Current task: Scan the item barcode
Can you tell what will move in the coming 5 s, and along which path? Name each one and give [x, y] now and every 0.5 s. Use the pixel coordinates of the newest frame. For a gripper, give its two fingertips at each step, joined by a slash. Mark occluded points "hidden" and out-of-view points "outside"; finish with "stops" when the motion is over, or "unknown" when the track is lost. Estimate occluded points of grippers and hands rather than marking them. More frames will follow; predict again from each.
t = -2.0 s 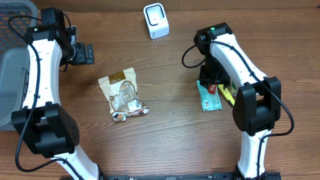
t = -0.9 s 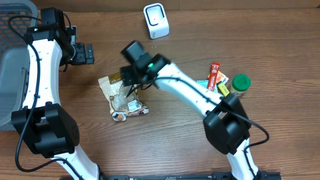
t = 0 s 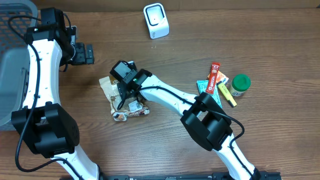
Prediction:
beige and brown snack pouch: [123, 96] [151, 94] [153, 100] [153, 100] [148, 104] [144, 107] [140, 110] [140, 107] [140, 105] stops
robot's right gripper: [126, 92]/[141, 87] [156, 93]/[174, 96] [154, 99]/[173, 103] [161, 100]/[182, 101] [157, 103]/[179, 103] [143, 119]/[163, 120] [109, 113]/[126, 118] [123, 101]/[138, 103] [145, 89]/[163, 88] [145, 106]/[162, 102] [146, 105]/[162, 100]

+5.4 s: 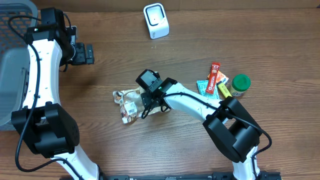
beige and brown snack pouch: [142, 102] [146, 97] [151, 91] [155, 87] [154, 84] [151, 78] [151, 64] [154, 44] [156, 28] hidden hidden
robot's right gripper: [149, 102]/[164, 97] [158, 93]/[173, 88] [162, 88]/[177, 85] [165, 88]/[171, 86] [166, 85]/[169, 84] [162, 74]/[165, 74] [161, 75]/[164, 74] [159, 69]/[162, 69] [182, 4]/[186, 4] outside outside

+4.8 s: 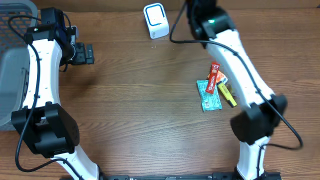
beige and brown snack pouch: hidden hidden hidden [174, 2] [174, 2] [174, 2] [156, 10] [152, 11] [150, 10] [154, 11] [176, 53]
robot's right gripper: outside outside outside outside outside [175, 1]/outside [156, 15]/[158, 13] [148, 19]/[151, 18] [147, 21]/[150, 20] [156, 17]/[159, 17] [186, 44]/[190, 43]

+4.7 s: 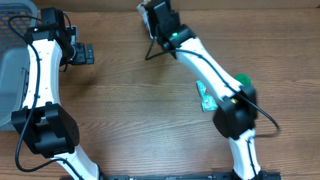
beige and brown snack pouch: [155, 12] [188, 76] [207, 113] stops
robot's right gripper: [166, 18]/[169, 17] [186, 69]/[209, 60] [187, 70]/[213, 60] [187, 70]/[213, 60] [187, 70]/[213, 60] [187, 70]/[213, 60] [187, 70]/[213, 60] [188, 69]/[214, 59] [214, 61]/[248, 54] [246, 77]/[288, 71] [298, 110]/outside

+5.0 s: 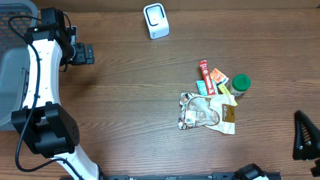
robot's right gripper: [298, 110]/outside [259, 89]/[295, 84] [233, 97]/[262, 89] [224, 100]/[249, 96] [230, 100]/[255, 100] stops

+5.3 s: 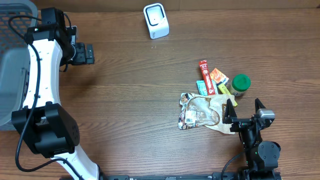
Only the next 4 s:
robot's left gripper: [68, 64]/[93, 60] [47, 51]/[79, 46] [37, 75]/[73, 70] [72, 128]/[101, 124] [83, 129]/[110, 128] [64, 96]/[96, 93] [71, 100]/[100, 98] [78, 107]/[105, 104] [78, 107]/[105, 104]

